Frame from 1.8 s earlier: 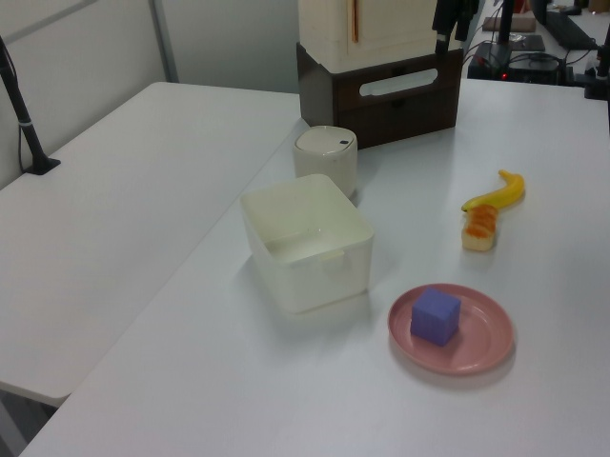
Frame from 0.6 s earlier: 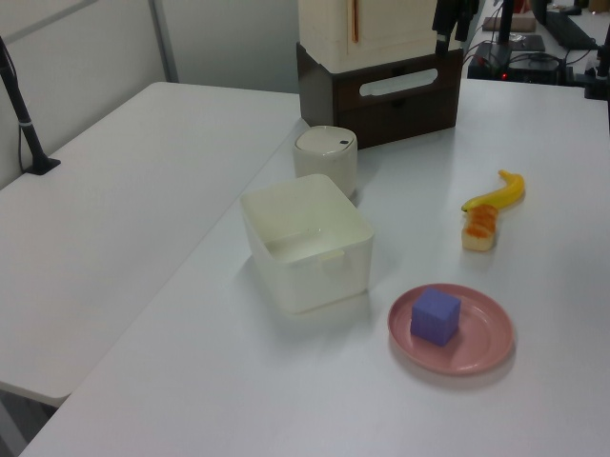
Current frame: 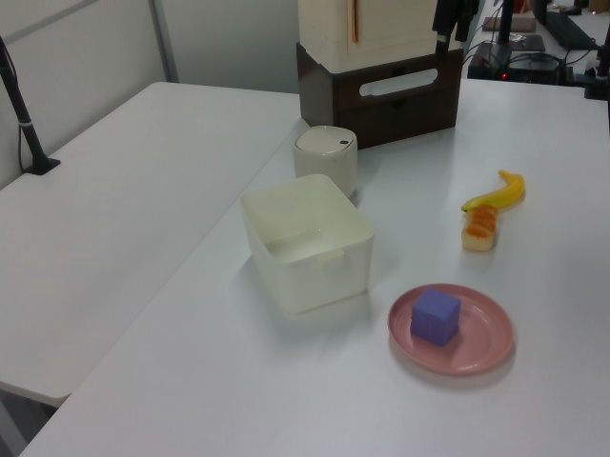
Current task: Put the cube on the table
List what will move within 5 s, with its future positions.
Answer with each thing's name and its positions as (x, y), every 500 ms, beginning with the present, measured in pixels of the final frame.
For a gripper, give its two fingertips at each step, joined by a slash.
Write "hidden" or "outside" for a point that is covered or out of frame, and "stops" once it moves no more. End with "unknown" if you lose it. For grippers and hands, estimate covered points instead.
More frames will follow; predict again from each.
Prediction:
gripper: (462, 43)/(443, 56) (461, 59)/(448, 74) (460, 69)/(449, 84) (459, 71)/(448, 86) (449, 118)/(444, 138) (448, 188)/(442, 217) (447, 250)/(441, 286) (447, 277)/(440, 316) (447, 283)/(441, 322) (448, 296)/(444, 323) (445, 310)/(445, 311)

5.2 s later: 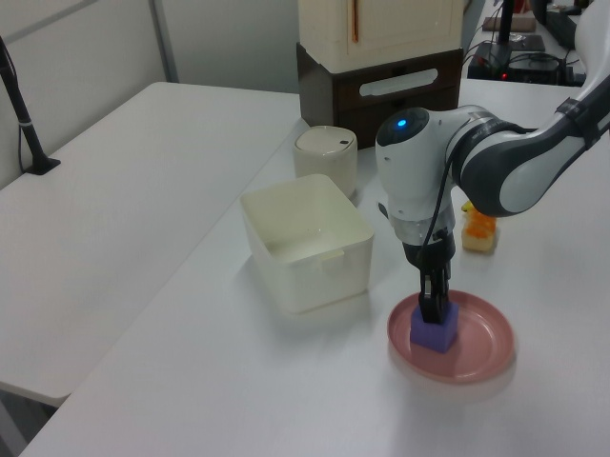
purple cube: (435, 325) (435, 323) (434, 323) (434, 323) (434, 323) (434, 323) (434, 323) (433, 316) (424, 301) (403, 234) (404, 181)
gripper: (443, 309)/(443, 309) (444, 265)/(434, 292) (448, 250)/(435, 287) (450, 263)/(440, 305) (450, 284)/(439, 328) (452, 291)/(441, 335) (450, 295)/(440, 339) (448, 305)/(441, 332) (443, 301)/(434, 327) (419, 226)/(402, 245) (425, 173)/(404, 187)

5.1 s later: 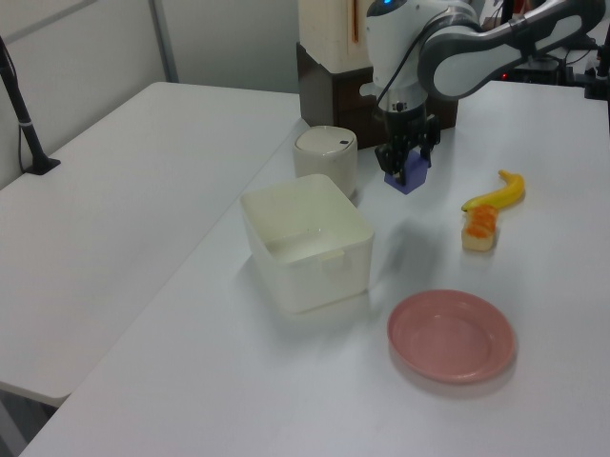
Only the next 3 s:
purple cube: (406, 171) (428, 223) (434, 229) stops
gripper: (428, 167)/(405, 182) (434, 152)/(401, 174) (451, 111)/(418, 131) (503, 29)/(481, 47) (504, 13)/(487, 23) (468, 32)/(451, 43) (465, 41)/(449, 52)

